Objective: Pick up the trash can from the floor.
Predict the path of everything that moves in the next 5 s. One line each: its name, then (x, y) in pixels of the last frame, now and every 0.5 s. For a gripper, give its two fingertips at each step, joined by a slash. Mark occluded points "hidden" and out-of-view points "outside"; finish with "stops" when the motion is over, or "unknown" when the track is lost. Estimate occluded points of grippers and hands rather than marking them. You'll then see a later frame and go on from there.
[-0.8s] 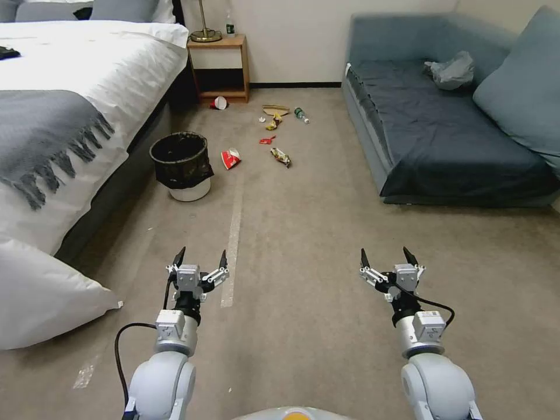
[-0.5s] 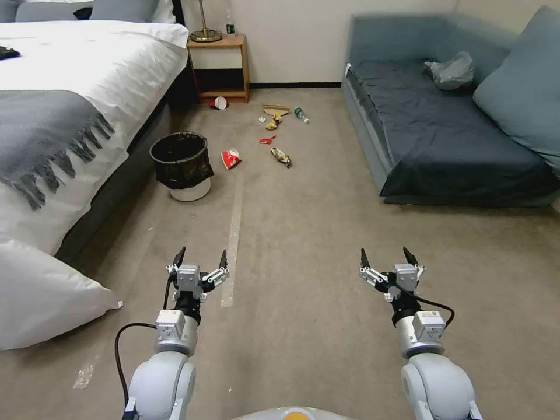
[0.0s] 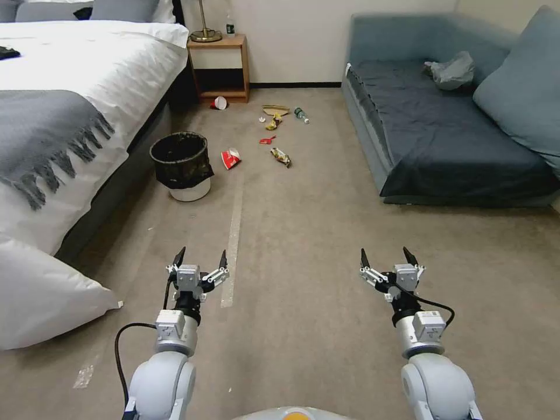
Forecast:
trash can with black liner: (183, 166) (183, 166) (183, 166) (184, 166) (195, 164) (225, 158) (225, 158) (222, 170) (218, 185) (212, 207) (204, 230)
robot's left gripper: (186, 246)/(226, 248) (185, 246)/(225, 248) (163, 235)/(202, 231) (157, 233)/(197, 228) (156, 233)/(195, 227) stops
robot's right gripper: (404, 247)/(363, 248) (405, 248)/(364, 249) (434, 262)/(387, 261) (443, 271)/(395, 270) (442, 270)/(394, 268) (441, 268)/(393, 267) (437, 266)/(390, 267) stops

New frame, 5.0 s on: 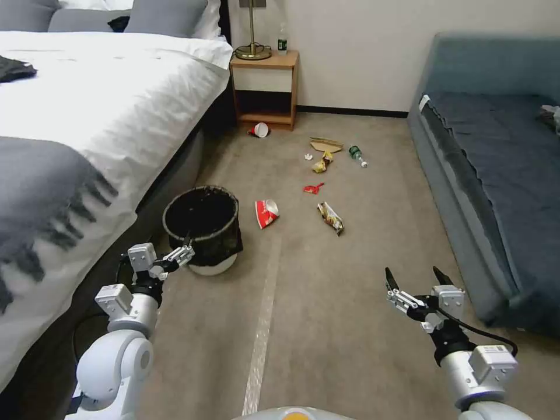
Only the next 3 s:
trash can with black liner: (204, 230) (199, 247) (199, 249) (199, 249) (197, 249) (199, 240) (203, 224)
robot's left gripper: (152, 235)/(191, 228) (143, 231)/(181, 222) (127, 243)/(159, 225) (146, 258)/(173, 240) (158, 257)/(170, 249) (158, 249)/(159, 248) (159, 220)/(160, 220)

